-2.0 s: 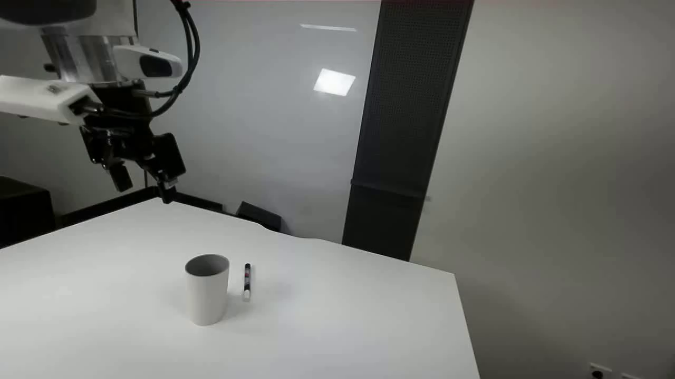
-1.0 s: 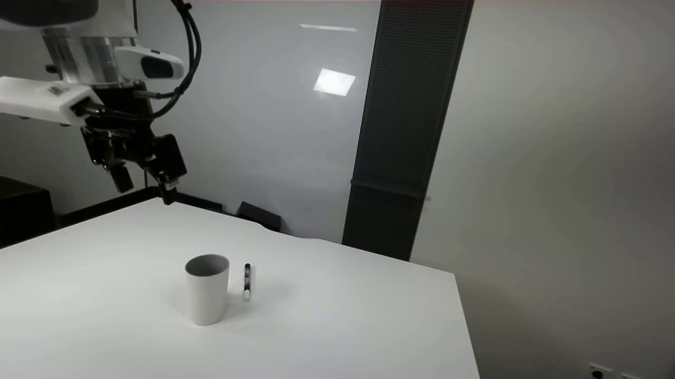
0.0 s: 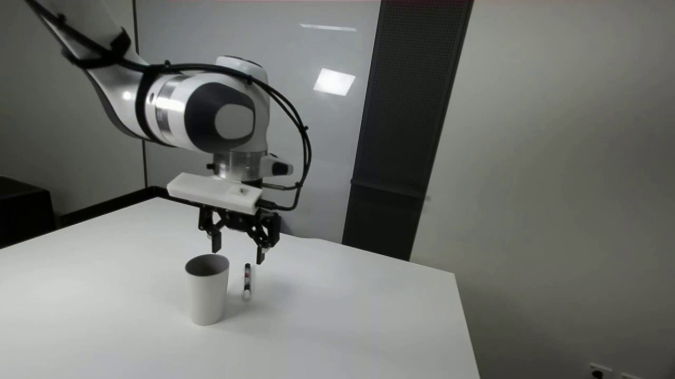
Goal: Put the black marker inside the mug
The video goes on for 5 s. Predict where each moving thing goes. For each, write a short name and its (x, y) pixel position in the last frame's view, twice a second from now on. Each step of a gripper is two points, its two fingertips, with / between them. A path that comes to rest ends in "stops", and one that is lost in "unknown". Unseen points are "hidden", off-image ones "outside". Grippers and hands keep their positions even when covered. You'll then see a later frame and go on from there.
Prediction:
gripper: (259, 261)/(219, 251) (292, 269)/(256, 261) (297, 271)/(264, 265) (290, 272)/(258, 269) (279, 270)/(247, 269) (272, 270)/(240, 271) (271, 268)/(240, 269) (271, 263)/(240, 264) (269, 263)/(238, 264) stops

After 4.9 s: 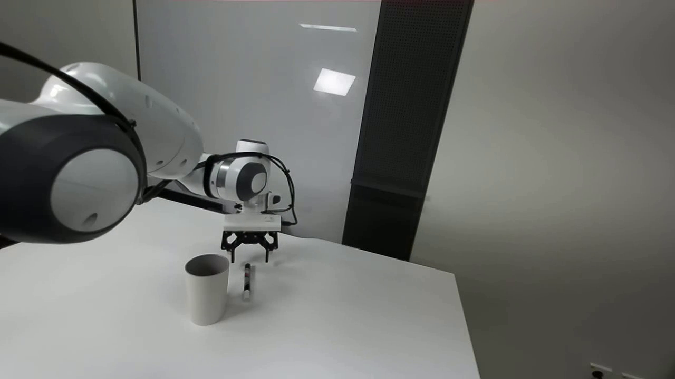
black marker: (247, 282) (247, 282) (247, 282) (247, 282) (247, 283) (250, 281) (258, 273) (275, 250) (292, 220) (294, 197) (290, 182)
gripper: (265, 261)/(235, 262) (265, 260)/(233, 261) (263, 262)/(232, 262) (262, 265)/(232, 264) (256, 269)/(239, 269) (257, 270)/(247, 270) (275, 259)/(267, 258) (295, 238)/(287, 236) (309, 207)/(301, 206) (311, 176)/(304, 176) (304, 163)/(298, 163)

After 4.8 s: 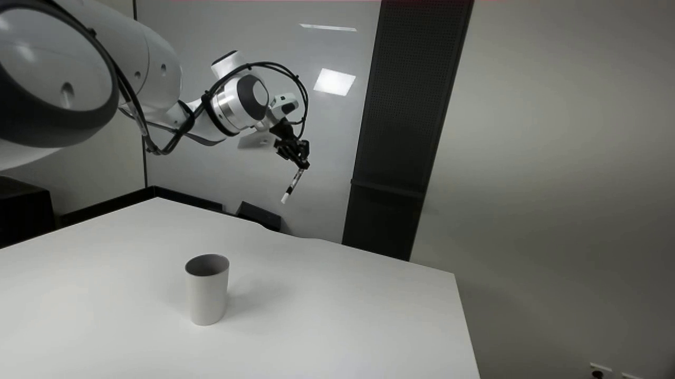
black marker: (292, 185) (286, 177) (279, 183) (272, 190) (248, 206) (239, 224) (230, 232) (226, 235) (226, 237) (226, 239) (219, 246)
gripper: (308, 167)/(301, 166) (301, 159)/(295, 159) (299, 166)/(292, 166) (295, 177)/(288, 176) (275, 195)/(269, 194) (270, 212)/(262, 210) (261, 215)/(253, 214) (254, 210)/(247, 208) (254, 206)/(248, 205) (251, 212)/(244, 211) (245, 217)/(238, 216)

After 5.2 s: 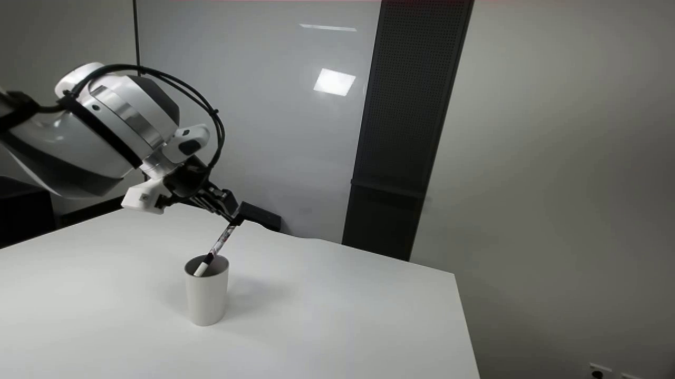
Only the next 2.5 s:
black marker: (215, 249) (212, 254) (212, 262) (201, 287) stops
white mug: (207, 290) (204, 293) (199, 297) (195, 301) stops
gripper: (241, 221)/(234, 220) (236, 227)/(229, 226) (234, 237)/(228, 235) (232, 249)/(223, 246) (242, 252)/(223, 246) (235, 258)/(210, 251)

